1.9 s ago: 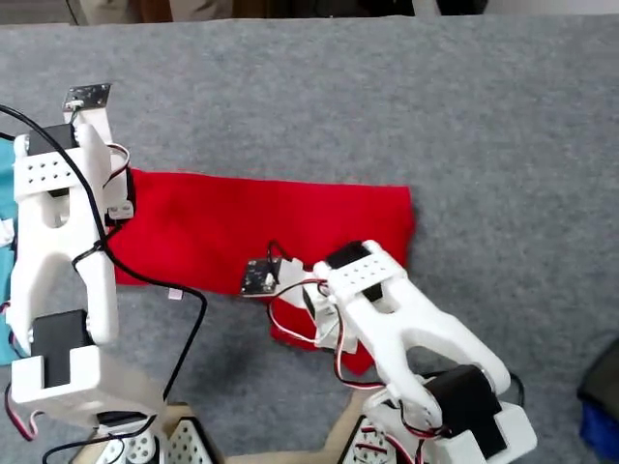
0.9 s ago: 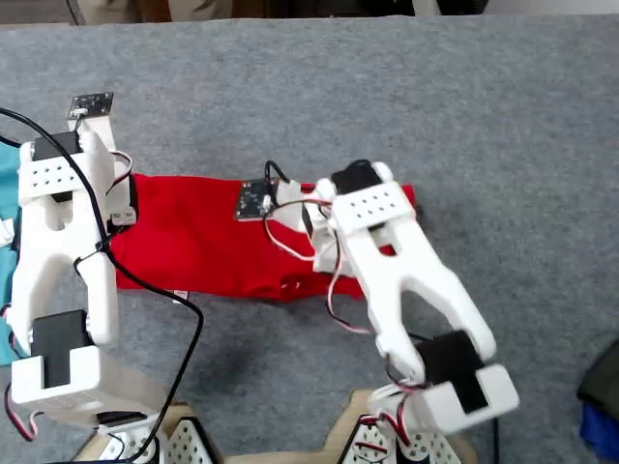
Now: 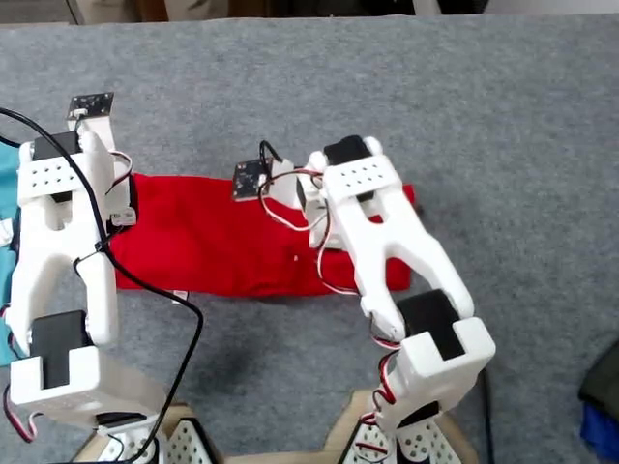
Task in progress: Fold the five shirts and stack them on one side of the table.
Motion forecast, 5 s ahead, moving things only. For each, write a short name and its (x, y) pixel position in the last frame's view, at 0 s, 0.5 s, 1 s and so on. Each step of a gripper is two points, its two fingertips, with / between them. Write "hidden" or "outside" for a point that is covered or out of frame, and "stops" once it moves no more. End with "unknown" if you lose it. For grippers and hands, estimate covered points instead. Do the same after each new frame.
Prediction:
red shirt: (261, 236) (260, 236) (260, 236) (260, 236) (262, 236) (242, 234) (229, 233) (264, 234) (287, 235) (295, 236) (280, 231)
left gripper: (129, 218)/(134, 218) (118, 214)/(126, 211) (118, 220)/(141, 215) (116, 233)/(145, 226) (131, 234)/(141, 230) (114, 216)/(119, 214) (118, 198)/(124, 196) (231, 192)/(238, 193) (295, 196)/(302, 198) (323, 200)/(330, 202) (263, 168)/(270, 169)
right gripper: (320, 239)/(326, 232) (327, 235)/(338, 221) (357, 225)/(368, 212) (357, 225)/(368, 212) (368, 225)/(378, 212) (404, 222)/(416, 209) (459, 229)/(471, 217) (547, 278)/(556, 263) (576, 312)/(584, 298) (582, 319)/(589, 304) (582, 319)/(589, 304)

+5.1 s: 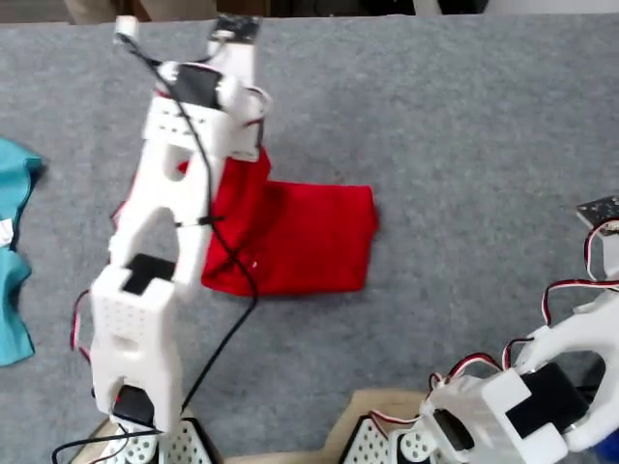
red shirt: (276, 229) (271, 227) (299, 234) (306, 239) (312, 241) (311, 246) (304, 244) (299, 241) (294, 239) stops
left gripper: (248, 160)/(254, 160) (215, 152)/(221, 153) (304, 197)/(310, 200) (324, 200)/(341, 203) (296, 174)/(326, 177) (271, 202)/(284, 204) (257, 199)/(264, 201) (248, 187)/(256, 189) (238, 176)/(247, 178) (222, 203)/(235, 206) (149, 251)/(162, 253)
right gripper: (582, 319)/(589, 304) (582, 319)/(589, 304) (582, 319)/(589, 304) (581, 319)/(588, 304) (579, 319)/(586, 304) (548, 300)/(559, 286) (534, 303)/(545, 289) (465, 260)/(476, 248) (396, 218)/(408, 206) (335, 210)/(349, 197) (294, 225)/(312, 211)

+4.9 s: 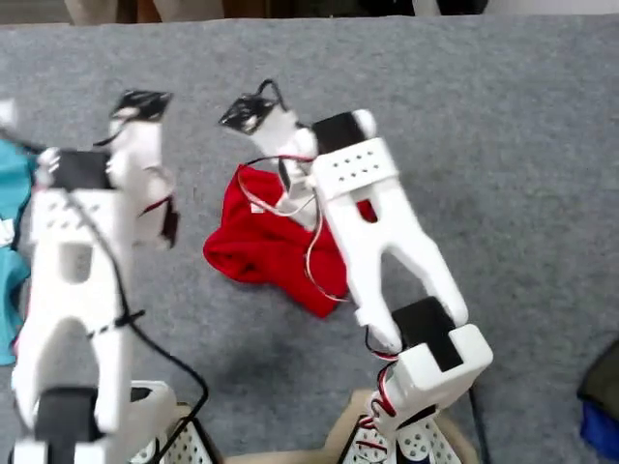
red shirt: (291, 238) (291, 238) (291, 238) (291, 238) (291, 238) (292, 238) (291, 239) (295, 246) stops
left gripper: (158, 244)/(171, 246) (112, 279)/(123, 280) (112, 280)/(123, 281) (112, 280)/(123, 281) (112, 280)/(123, 281) (112, 280)/(123, 281) (112, 280)/(123, 281) (112, 280)/(126, 283) (112, 280)/(127, 284) (130, 277)/(145, 281) (160, 273)/(173, 275)
right gripper: (294, 224)/(311, 210) (296, 230)/(314, 215) (300, 226)/(313, 215) (303, 222)/(312, 215) (306, 218)/(310, 214) (310, 213)/(315, 208) (299, 239)/(304, 234) (309, 279)/(314, 275) (316, 291)/(323, 284) (328, 276)/(338, 266) (344, 242)/(356, 232)

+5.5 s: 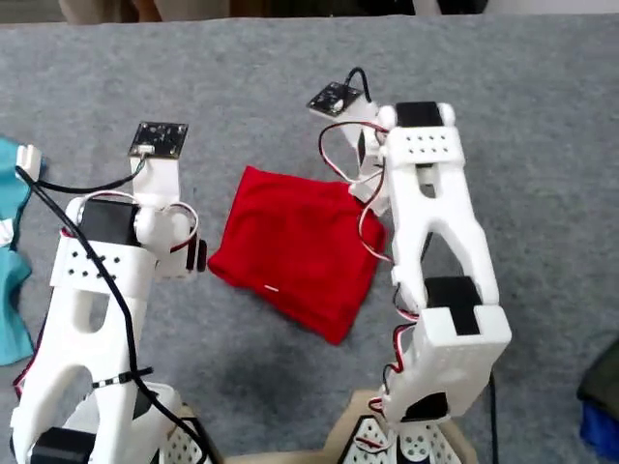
red shirt: (298, 248) (298, 248) (298, 248) (297, 247) (296, 245) (296, 242) (295, 239) stops
left gripper: (190, 268)/(201, 270) (190, 268)/(201, 271) (192, 268)/(202, 269) (192, 268)/(203, 269) (192, 269)/(203, 270) (193, 260)/(207, 260) (195, 250)/(212, 249) (196, 239)/(218, 237) (216, 220)/(238, 219) (241, 199)/(261, 199) (250, 190)/(264, 191)
right gripper: (361, 209)/(374, 197) (364, 232)/(378, 219) (359, 231)/(369, 221) (358, 222)/(366, 214) (357, 213)/(363, 207) (356, 205)/(362, 199) (354, 197)/(362, 191) (352, 189)/(362, 182) (345, 223)/(356, 215) (337, 268)/(349, 257) (336, 286)/(346, 276)

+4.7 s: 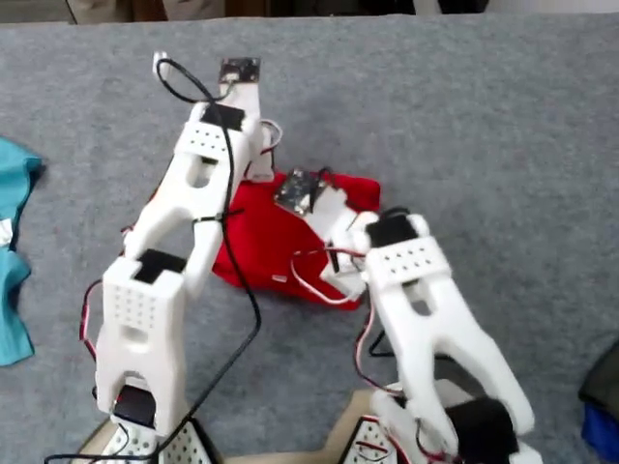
left gripper: (251, 190)/(271, 190) (248, 183)/(257, 184) (239, 170)/(247, 171) (237, 214)/(246, 216) (236, 274)/(246, 276) (235, 257)/(248, 260) (237, 230)/(248, 233) (240, 204)/(249, 205) (242, 177)/(250, 178) (230, 174)/(241, 174) (208, 205)/(224, 202)
right gripper: (334, 286)/(346, 275) (338, 283)/(346, 276) (343, 265)/(353, 256) (348, 234)/(358, 225) (353, 199)/(362, 191) (366, 184)/(374, 177) (360, 214)/(369, 207) (355, 244)/(363, 237) (349, 274)/(357, 267) (351, 257)/(362, 248) (340, 244)/(358, 240)

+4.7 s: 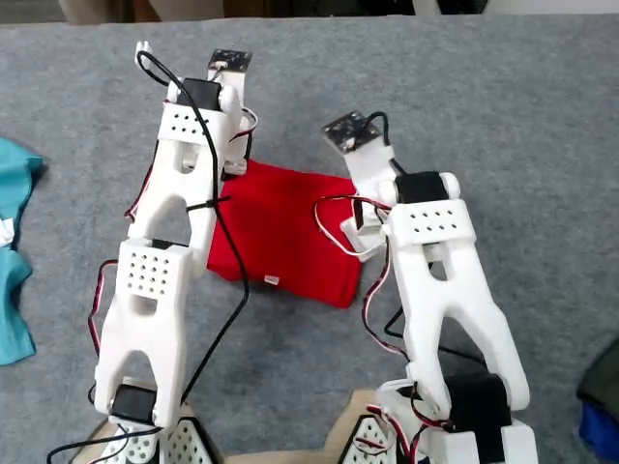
red shirt: (287, 233) (287, 233) (287, 232) (287, 231) (317, 208) (329, 174) (333, 164) (336, 162) stops
left gripper: (227, 178)/(242, 177) (195, 223)/(212, 218) (192, 240)/(206, 239) (191, 249)/(203, 251) stops
right gripper: (352, 251)/(365, 243) (333, 240)/(354, 238) (330, 229)/(352, 227) (334, 217)/(347, 216) (363, 184)/(369, 180) (371, 156)/(377, 151) (379, 147)/(388, 144) (388, 143)/(402, 141) (394, 139)/(411, 141) (383, 140)/(400, 149) (375, 142)/(392, 156)

